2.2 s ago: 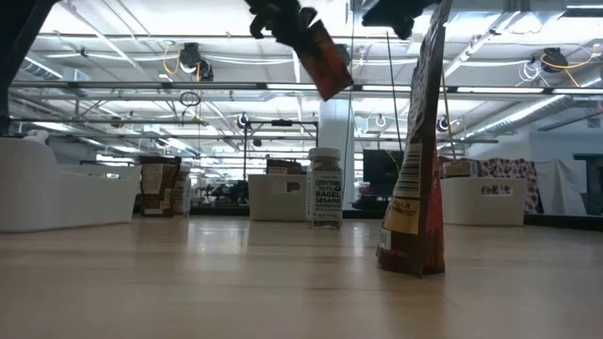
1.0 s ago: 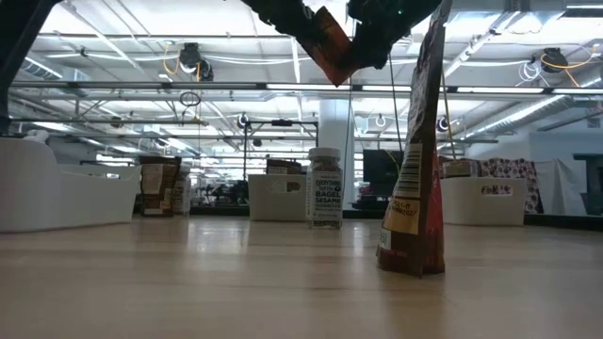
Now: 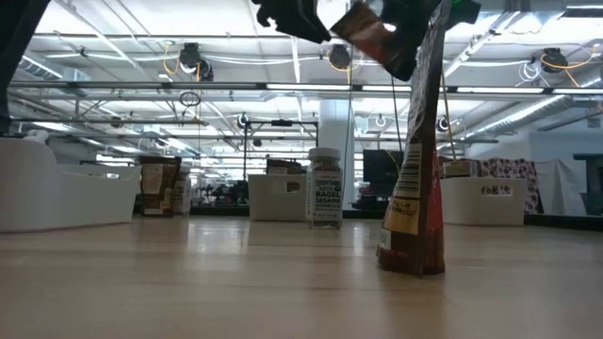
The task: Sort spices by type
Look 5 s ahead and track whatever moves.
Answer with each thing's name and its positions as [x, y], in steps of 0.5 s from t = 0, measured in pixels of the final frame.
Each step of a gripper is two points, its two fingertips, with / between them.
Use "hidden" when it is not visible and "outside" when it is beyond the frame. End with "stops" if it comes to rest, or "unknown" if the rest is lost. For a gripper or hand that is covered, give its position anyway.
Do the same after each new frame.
red-brown seasoning pouch: [373, 38] hidden hidden hidden hidden hidden hidden hidden [331, 57] [278, 96] [247, 107]
robot's left gripper: [330, 39]/[322, 41] [351, 14]/[335, 33] outside/[360, 0] outside outside outside outside [359, 0]/[359, 0] [315, 57]/[315, 57] [263, 90]/[263, 90] [239, 96]/[239, 96]
robot's right gripper: [379, 51]/[379, 52] outside/[409, 2] outside outside outside outside outside outside/[391, 14] [392, 49]/[388, 77] [367, 67]/[366, 85] [352, 48]/[350, 61]

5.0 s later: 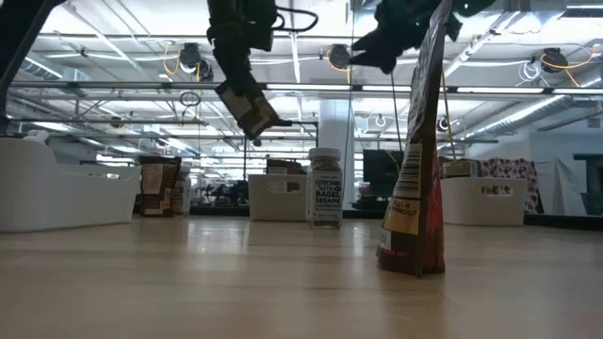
red-brown seasoning pouch: [247, 107] [227, 127] [245, 139] [263, 151] [281, 163] [273, 175] [268, 183] stops
white plastic bin: [282, 198] [282, 198] [282, 198] [282, 198] [282, 198] [274, 198] stops
robot's left gripper: [239, 96]/[239, 96] [218, 117]/[218, 117] [256, 116]/[256, 116] [282, 121]/[282, 121] [273, 154]/[273, 154] [266, 163]/[266, 163] [264, 169]/[264, 169] stops
robot's right gripper: [352, 48]/[350, 61] [367, 34]/[367, 37] [374, 44]/[374, 44] [374, 44]/[374, 44] [380, 53]/[380, 53] [381, 54]/[381, 54] [381, 54]/[381, 54] [382, 56]/[382, 56] stops

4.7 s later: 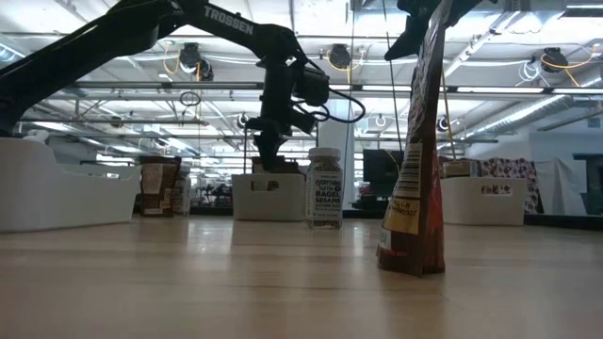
robot's left gripper: [267, 169]/[266, 170] [269, 164]/[268, 164] [266, 123]/[265, 123] [237, 2]/outside outside outside outside outside [215, 92]/[215, 90] [181, 133]/[184, 129] [164, 155]/[161, 154]
robot's right gripper: [385, 58]/[385, 58] [385, 59]/[385, 59] [386, 59]/[386, 59] [380, 47]/[380, 47] [374, 12]/[373, 12] outside outside outside outside outside outside

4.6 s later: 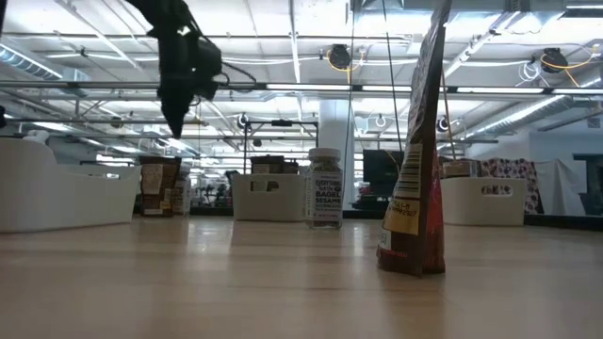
brown seasoning pouch: [159, 186] [159, 186] [159, 186] [160, 186] [159, 172] [204, 135] [244, 134] [258, 154] [257, 181] [259, 187] [259, 187]
robot's left gripper: [178, 139]/[178, 135] [162, 158]/[159, 156] [162, 168]/[159, 167] [159, 171]/[158, 171] [154, 162]/[153, 162] [196, 120]/[196, 120] [248, 108]/[248, 108] [253, 141]/[253, 141] [256, 166]/[256, 166] [263, 172]/[263, 172] [262, 170]/[261, 171]
robot's right gripper: outside outside [373, 35]/[373, 35] [368, 43]/[368, 43] [370, 46]/[370, 46] [372, 50]/[372, 50] [373, 53]/[373, 53] [377, 58]/[377, 58] stops

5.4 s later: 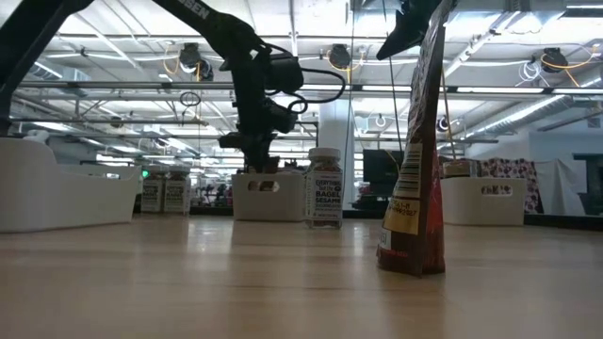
robot's left gripper: [264, 169]/[260, 172] [263, 158]/[254, 167] [258, 106]/[254, 110] [182, 54]/[179, 19] outside outside outside outside outside outside outside
robot's right gripper: [377, 58]/[377, 58] [379, 60]/[379, 60] [378, 59]/[378, 59] [371, 49]/[371, 49] [364, 39]/[364, 39] [361, 41]/[361, 41] [348, 53]/[348, 53] [343, 46]/[343, 46] stops

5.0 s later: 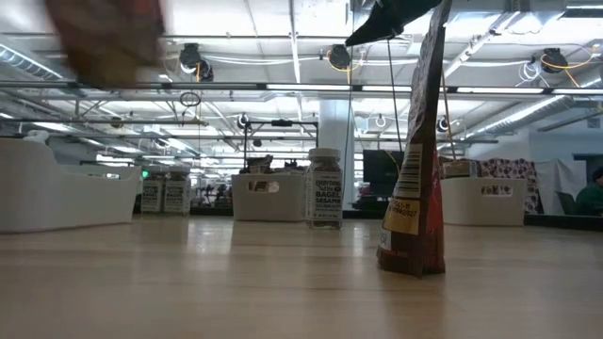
red-orange seasoning pouch: [106, 33] [227, 116] [180, 153] [179, 183] stops
robot's left gripper: outside [232, 96]/[232, 96] [186, 140]/[186, 140] [182, 170]/[182, 170] [182, 172]/[190, 169] [199, 144]/[205, 134] [200, 141]/[178, 137] [193, 139]/[169, 136] [203, 148]/[178, 147] [188, 160]/[162, 158] [191, 161]/[168, 159]
robot's right gripper: [346, 43]/[346, 43] [361, 34]/[361, 34] [371, 26]/[371, 26] [376, 32]/[376, 32] stops

